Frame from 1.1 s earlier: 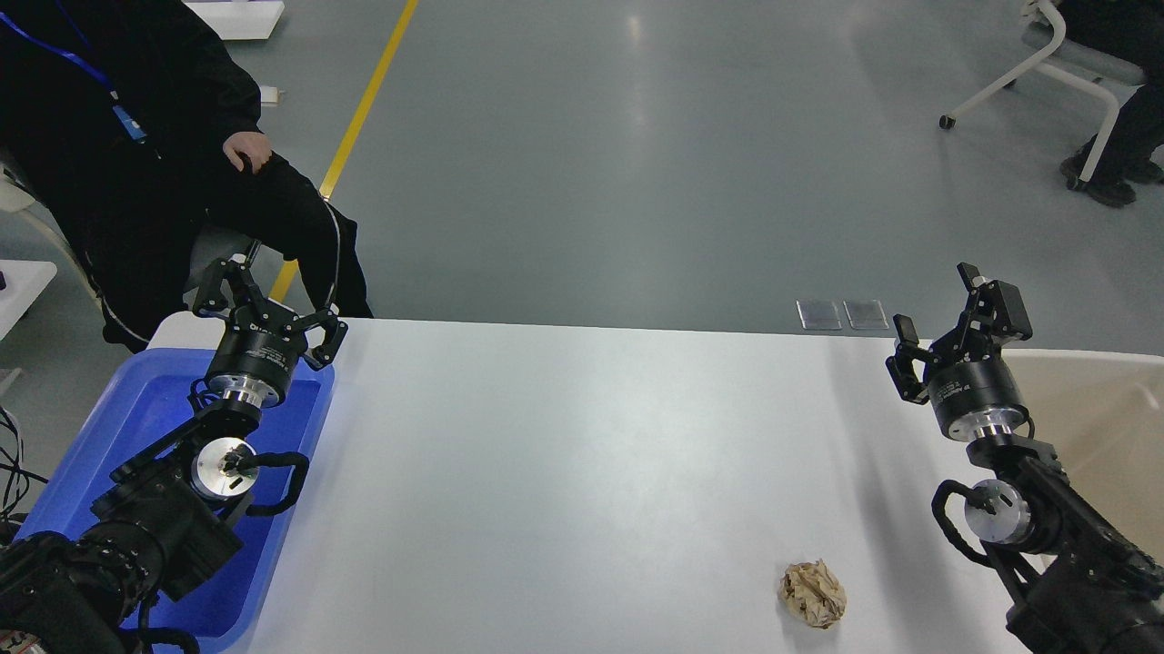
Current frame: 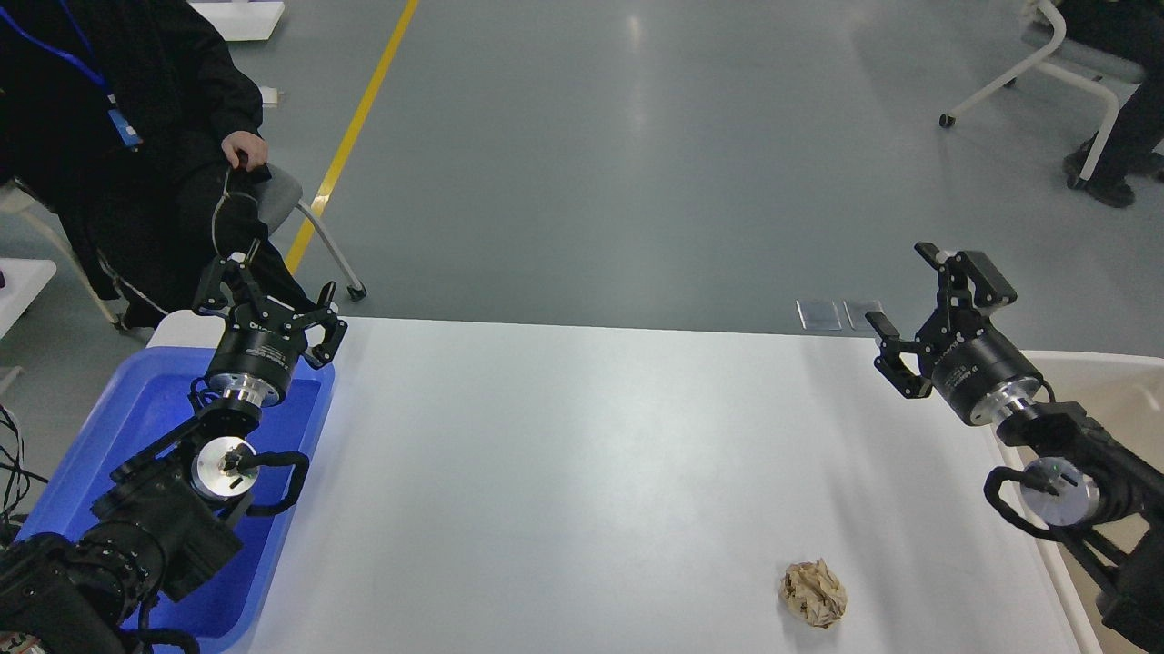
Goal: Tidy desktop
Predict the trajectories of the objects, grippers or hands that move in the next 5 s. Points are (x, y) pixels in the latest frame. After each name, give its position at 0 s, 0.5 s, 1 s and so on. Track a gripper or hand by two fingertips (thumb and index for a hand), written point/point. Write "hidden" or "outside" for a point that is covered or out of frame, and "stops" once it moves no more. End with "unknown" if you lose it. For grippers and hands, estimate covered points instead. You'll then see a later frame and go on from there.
crumpled brown paper ball: (813, 594) (813, 594) (813, 594) (813, 594) (812, 593) (821, 581) (842, 532) (873, 471) (963, 386) (1111, 356) hidden
hand on the left: outside (58, 174)/(65, 189) (112, 265)/(119, 283) (114, 257)/(117, 281) (138, 243)/(144, 265) (163, 243)/(167, 259) (130, 224)/(135, 236) (104, 208)/(110, 218) (93, 202)/(101, 213) (76, 191)/(83, 202) (73, 191)/(79, 202)
hand on the right: (235, 165)/(249, 171) (242, 177)/(252, 182) (237, 180)/(247, 185) (211, 181)/(220, 191) (108, 207)/(113, 226) (2, 260)/(2, 289) (4, 264)/(6, 286) (10, 268)/(16, 285) (19, 266)/(33, 282) (3, 244)/(9, 260) (8, 254)/(17, 263)
robot's right gripper: (931, 242)/(884, 303) (789, 347)/(809, 405) (757, 494)/(815, 498) (762, 565)/(816, 536) (775, 590)/(827, 559) (792, 585)/(792, 585) (800, 561)/(800, 561) (843, 460)/(843, 460) (913, 359)/(913, 359) (1121, 333)/(1121, 333) outside

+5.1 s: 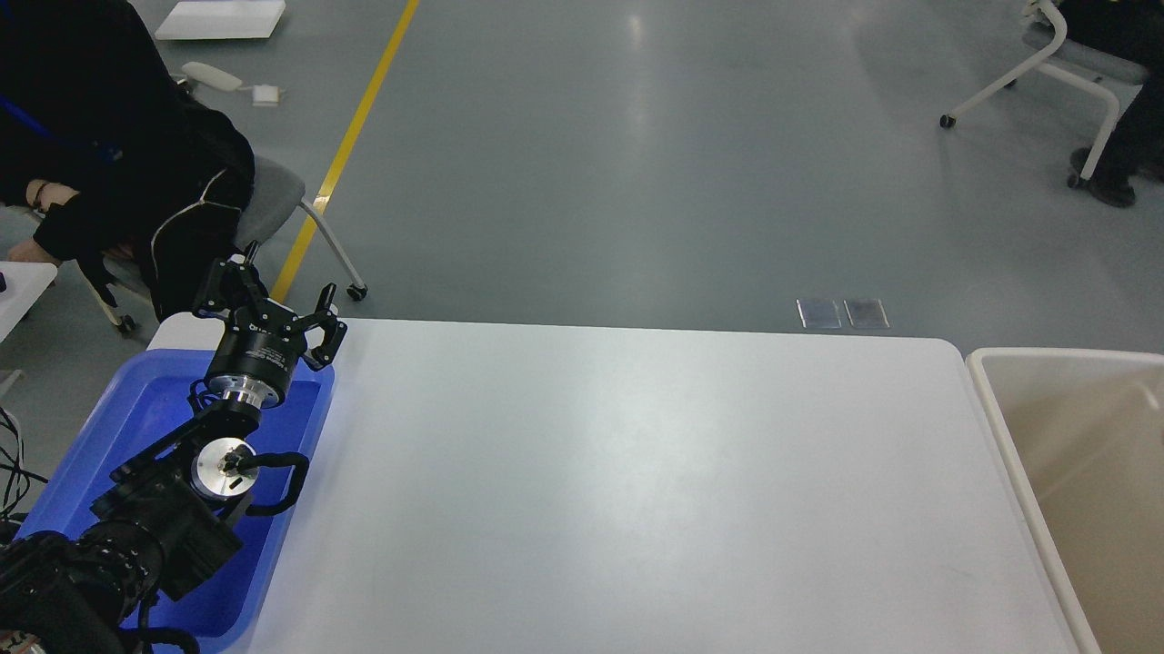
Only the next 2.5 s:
hand on the left: (73, 191)/(78, 202) (112, 213)/(123, 223) (116, 220)/(129, 228) (82, 211)/(87, 220) stops
hand on the right: (9, 256)/(18, 263) (37, 277)/(47, 288) (24, 251)/(36, 262) (51, 254)/(60, 267) (48, 257)/(57, 271) (55, 269)/(62, 286)
robot's right gripper: outside outside outside outside outside/(1119, 360) (1064, 313)/(986, 351)

